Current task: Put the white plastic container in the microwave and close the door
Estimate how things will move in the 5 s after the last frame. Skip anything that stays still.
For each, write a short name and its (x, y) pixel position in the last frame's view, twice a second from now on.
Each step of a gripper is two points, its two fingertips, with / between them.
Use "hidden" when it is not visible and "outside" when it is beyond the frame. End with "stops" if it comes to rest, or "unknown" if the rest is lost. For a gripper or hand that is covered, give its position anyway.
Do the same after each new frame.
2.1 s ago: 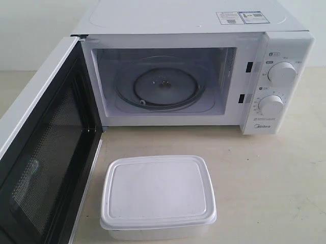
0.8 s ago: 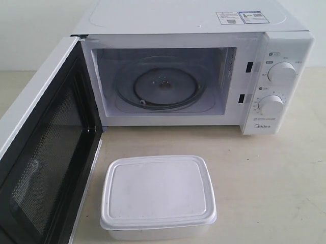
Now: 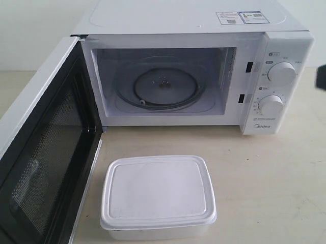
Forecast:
white plastic container: (158, 197) (158, 197) (158, 197) (158, 197) (157, 189) (148, 170) (145, 165) (141, 162) (139, 159) stops
robot's right gripper: (311, 80)/(311, 80) (237, 149)/(254, 152) (199, 190)/(217, 191) (199, 205)/(201, 205) outside (180, 153)/(180, 153) (190, 171)/(190, 171) (195, 158)/(195, 158) (174, 129)/(174, 129) (178, 133)/(178, 133) (203, 156)/(203, 156)

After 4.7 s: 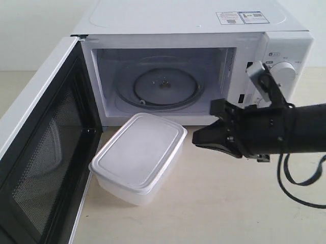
robot's right gripper: (193, 138)/(193, 138) (203, 157)/(203, 157) (211, 125)/(211, 125) (263, 135)/(263, 135) (236, 159)/(236, 159) (188, 173)/(188, 173) (163, 158)/(172, 172) (163, 149)/(172, 165) (164, 152)/(172, 168) (158, 147)/(166, 163) (159, 146)/(167, 160)

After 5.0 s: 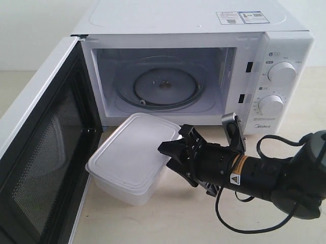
white plastic container: (134, 159) (132, 159) (131, 159) (129, 159) (133, 163) (145, 172) (157, 182) (158, 183) (158, 183) (158, 183) (155, 181)
robot's right gripper: (159, 146)/(167, 160) (161, 148)/(165, 156) (160, 146)/(163, 153) (161, 151)/(162, 152) (163, 155)/(164, 156) (172, 157)/(173, 158) (186, 132)/(186, 132) (186, 168)/(199, 185) (182, 182)/(195, 199) (181, 176)/(192, 193) (180, 175)/(187, 186)

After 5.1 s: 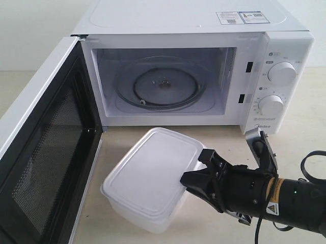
white plastic container: (154, 180) (153, 179) (150, 168) (155, 152) (159, 133) (173, 125) (197, 116) (215, 113) (222, 116) (240, 114) (224, 120)
robot's right gripper: (182, 178)/(186, 184) (184, 179)/(185, 181) (183, 169)/(184, 171) (189, 152)/(190, 153) (200, 137)/(201, 138) (207, 137)/(208, 139) (239, 118)/(240, 119) (259, 109)/(260, 110) (267, 112)/(269, 113) (288, 94)/(289, 95) (271, 94)/(272, 96)

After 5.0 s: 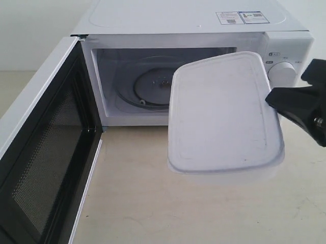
white plastic container: (224, 120) (218, 136) (221, 135) (215, 126) (200, 159) (199, 162) (177, 167) (176, 172) (196, 173) (200, 173) (200, 173)
robot's right gripper: (271, 94)/(272, 96) (269, 125)/(270, 126) (293, 110)/(292, 112) (273, 123)/(273, 125) (260, 150)/(260, 151) (258, 150)/(258, 152) (210, 149)/(210, 150) (205, 123)/(205, 123) (232, 138)/(232, 138) (234, 129)/(234, 129) (230, 117)/(230, 117)

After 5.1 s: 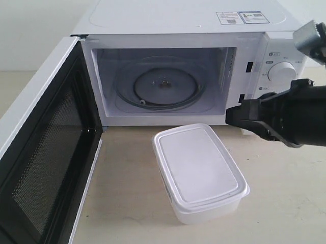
white plastic container: (200, 173) (200, 173) (200, 173) (200, 173) (200, 173) (200, 173) (200, 173) (200, 173) (200, 173) (193, 172) (186, 171)
robot's right gripper: (225, 116)/(225, 116) (291, 82)/(292, 82) outside (325, 46)/(325, 46) outside (270, 124)/(281, 126) (236, 129)/(247, 132) (224, 141)/(234, 144) (216, 153)/(230, 156) (214, 157)/(216, 158) (212, 141)/(213, 142)

